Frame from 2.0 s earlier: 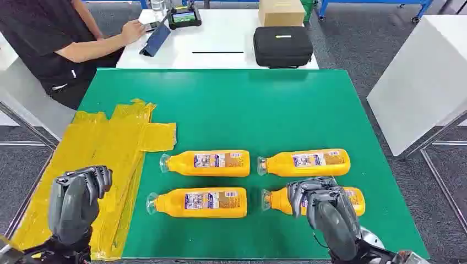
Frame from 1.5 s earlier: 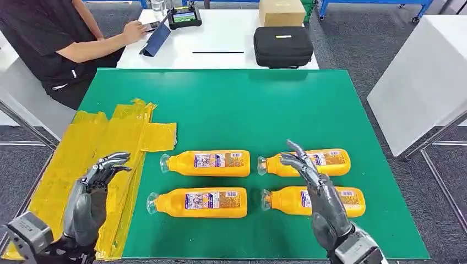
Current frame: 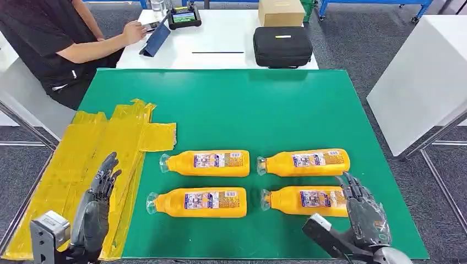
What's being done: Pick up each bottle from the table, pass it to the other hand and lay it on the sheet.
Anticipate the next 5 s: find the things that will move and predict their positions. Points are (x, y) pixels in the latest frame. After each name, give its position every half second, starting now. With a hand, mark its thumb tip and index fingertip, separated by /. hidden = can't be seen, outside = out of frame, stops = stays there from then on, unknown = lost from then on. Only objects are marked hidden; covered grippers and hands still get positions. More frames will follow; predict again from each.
orange detergent bottle: (316, 201) (316, 201) (316, 201) (319, 203) (326, 212) (332, 220) (337, 228) (324, 228) (305, 197) (290, 168) (258, 117)
left robot hand: (93, 202)/(115, 153) (97, 200)/(120, 152) (98, 198)/(119, 150) (95, 196)/(117, 150) (90, 195)/(111, 150) (91, 194)/(112, 150) (93, 192)/(114, 149) (89, 191)/(110, 148) (84, 192)/(105, 144) (112, 194)/(115, 137) (148, 192)/(134, 124)
right robot hand: (344, 213)/(336, 177) (341, 213)/(341, 176) (324, 213)/(318, 180) (316, 218)/(311, 186) (323, 228)/(321, 192) (329, 235)/(329, 201) (335, 241)/(336, 212) (327, 244)/(328, 214) (300, 223)/(323, 190) (281, 194)/(313, 161) (254, 144)/(279, 107)

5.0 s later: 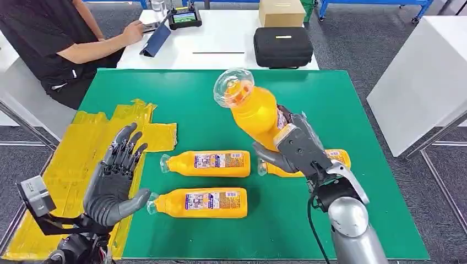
orange detergent bottle: (258, 117) (198, 124) (146, 141) (143, 143) (140, 144) (136, 147) (130, 154) (124, 161) (123, 165) (123, 167) (123, 170)
left robot hand: (148, 192)/(134, 124) (147, 171)/(123, 112) (137, 162)/(108, 111) (141, 168)/(117, 112) (145, 174)/(126, 113) (147, 180)/(133, 114) (143, 185)/(134, 117) (138, 190)/(134, 120) (137, 192)/(134, 129) (137, 192)/(134, 138) (137, 193)/(134, 148)
right robot hand: (254, 144)/(279, 107) (205, 152)/(215, 110) (169, 159)/(169, 124) (165, 161)/(165, 125) (160, 163)/(161, 126) (156, 165)/(157, 128) (150, 171)/(151, 134) (144, 177)/(144, 140) (142, 181)/(143, 145) (142, 184)/(143, 148) (142, 188)/(142, 152)
human hand (person's right) on the left: (139, 23)/(147, 27) (144, 20)/(153, 26) (143, 19)/(153, 26) (121, 47)/(126, 56) (100, 74)/(100, 87) (82, 97)/(79, 111) (81, 99)/(78, 111) (80, 101)/(77, 111) (95, 79)/(94, 88) (113, 51)/(116, 59) (131, 24)/(137, 31)

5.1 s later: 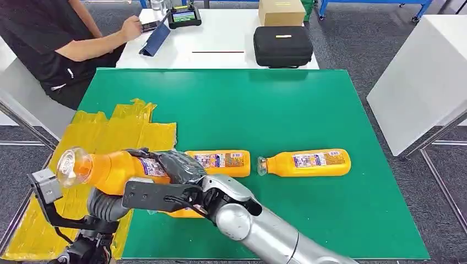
orange detergent bottle: (123, 171) (122, 171) (117, 174) (79, 181) (65, 182) (87, 178) (113, 172) (140, 165) (153, 164) stops
orange detergent bottle: (200, 203) (200, 203) (200, 203) (200, 203) (200, 203) (200, 203) (200, 203) (209, 206) (215, 207) stops
left robot hand: (137, 193)/(134, 150) (142, 187)/(135, 149) (138, 181)/(128, 147) (107, 181)/(86, 151) (78, 203)/(60, 154) (101, 198)/(94, 155) (133, 188)/(136, 155) (147, 187)/(152, 154) (151, 173)/(147, 141) (93, 160)/(94, 131) (49, 161)/(60, 130)
right robot hand: (142, 188)/(142, 153) (142, 192)/(139, 152) (152, 205)/(147, 160) (211, 191)/(212, 154) (287, 190)/(274, 138) (303, 194)/(281, 135) (297, 196)/(269, 137) (265, 196)/(246, 145) (247, 194)/(244, 153) (244, 194)/(248, 159) (236, 197)/(239, 165)
human hand (person's right) on the left: (135, 18)/(142, 25) (137, 20)/(145, 26) (139, 21)/(147, 26) (139, 21)/(147, 26) (137, 19)/(145, 26) (136, 19)/(144, 25) (136, 18)/(144, 25) (139, 20)/(147, 26) (143, 19)/(150, 26) stops

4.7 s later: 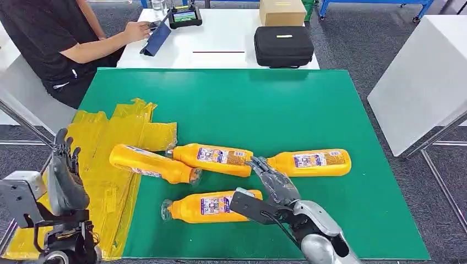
orange detergent bottle: (153, 165) (153, 165) (153, 165) (152, 165) (150, 166) (153, 166) (122, 167) (98, 143) (78, 95) (94, 68) (133, 58)
orange detergent bottle: (215, 206) (215, 206) (215, 206) (213, 204) (211, 200) (211, 202) (223, 170) (225, 147) (199, 142) (152, 151) (116, 159)
left robot hand: (55, 157)/(64, 129) (45, 163)/(57, 131) (44, 158)/(57, 126) (42, 153)/(57, 122) (41, 153)/(58, 122) (45, 158)/(67, 130) (79, 173)/(95, 132) (112, 183)/(117, 132) (133, 182)/(122, 131) (135, 178)/(122, 128) (135, 171)/(120, 120)
right robot hand: (244, 194)/(247, 162) (230, 198)/(233, 166) (229, 207)/(230, 175) (227, 214)/(227, 182) (225, 214)/(225, 185) (232, 221)/(229, 189) (238, 206)/(247, 163) (238, 192)/(252, 143) (220, 181)/(227, 135) (188, 182)/(185, 136) (159, 189)/(154, 144)
human hand (person's right) on the left: (144, 23)/(152, 26) (142, 21)/(150, 25) (144, 21)/(153, 26) (143, 22)/(154, 28) (125, 27)/(130, 34) (112, 102)/(110, 115) (102, 124)/(91, 145) (87, 122)/(74, 147) (75, 101)/(74, 118) (103, 92)/(108, 101) (127, 70)/(129, 80)

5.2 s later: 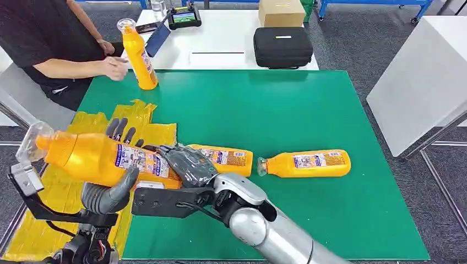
orange detergent bottle: (104, 160) (102, 170) (86, 177) (71, 183) (99, 193) (139, 199) (154, 195) (158, 195) (151, 198) stops
left robot hand: (134, 168)/(116, 119) (133, 173)/(119, 143) (112, 186)/(100, 151) (90, 199)/(81, 158) (117, 209)/(113, 171) (156, 215)/(158, 180) (165, 217)/(169, 177) (162, 209)/(161, 168) (143, 187)/(130, 150) (45, 203)/(10, 150) (0, 204)/(2, 153)
right robot hand: (149, 191)/(144, 147) (142, 197)/(138, 159) (181, 193)/(180, 154) (220, 189)/(222, 149) (243, 185)/(246, 143) (253, 184)/(255, 141) (260, 189)/(260, 146) (267, 191)/(268, 150) (273, 193)/(277, 152) (326, 222)/(333, 168) (379, 246)/(380, 193)
human hand (person's right) on the left: (127, 61)/(125, 72) (139, 20)/(144, 27) (141, 21)/(148, 27) (143, 21)/(152, 28) (141, 21)/(149, 28) (138, 22)/(144, 28) (135, 23)/(142, 29) (116, 49)/(120, 57) (102, 114)/(98, 123) (115, 163)/(107, 183) (120, 177)/(104, 200)

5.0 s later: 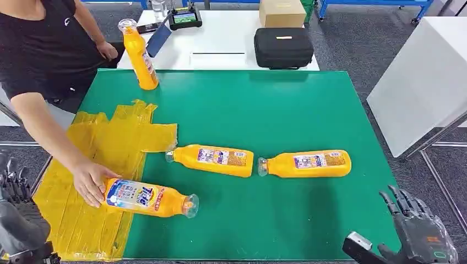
orange detergent bottle: (148, 198) (131, 155) (113, 111) (112, 81) (111, 62) (111, 58) stops
orange detergent bottle: (211, 160) (211, 160) (211, 160) (211, 160) (211, 160) (211, 160) (211, 160) (211, 160) (211, 160) (201, 160) (201, 160)
orange detergent bottle: (306, 163) (306, 163) (306, 163) (306, 163) (306, 163) (306, 163) (307, 164) (307, 167) (303, 168) (289, 176) (298, 203)
left robot hand: (0, 204)/(2, 153) (1, 203)/(5, 153) (1, 202)/(7, 152) (1, 200)/(9, 151) (0, 197)/(6, 148) (0, 195)/(6, 145) (2, 190)/(12, 140) (8, 183)/(20, 136) (15, 178)/(30, 131) (18, 177)/(33, 131) (15, 183)/(30, 139)
right robot hand: (379, 246)/(380, 193) (368, 225)/(371, 176) (358, 204)/(363, 160) (340, 189)/(346, 150) (326, 184)/(332, 146) (320, 182)/(326, 146) (321, 180)/(326, 146) (323, 181)/(328, 150) (319, 182)/(321, 150) (310, 190)/(310, 161) (321, 218)/(316, 185)
human hand (person's right) on the left: (120, 177)/(104, 200) (114, 150)/(108, 169) (108, 122)/(112, 139) (111, 99)/(119, 113) (110, 78)/(117, 93) (127, 35)/(136, 42) (139, 21)/(146, 28) (139, 21)/(147, 28) stops

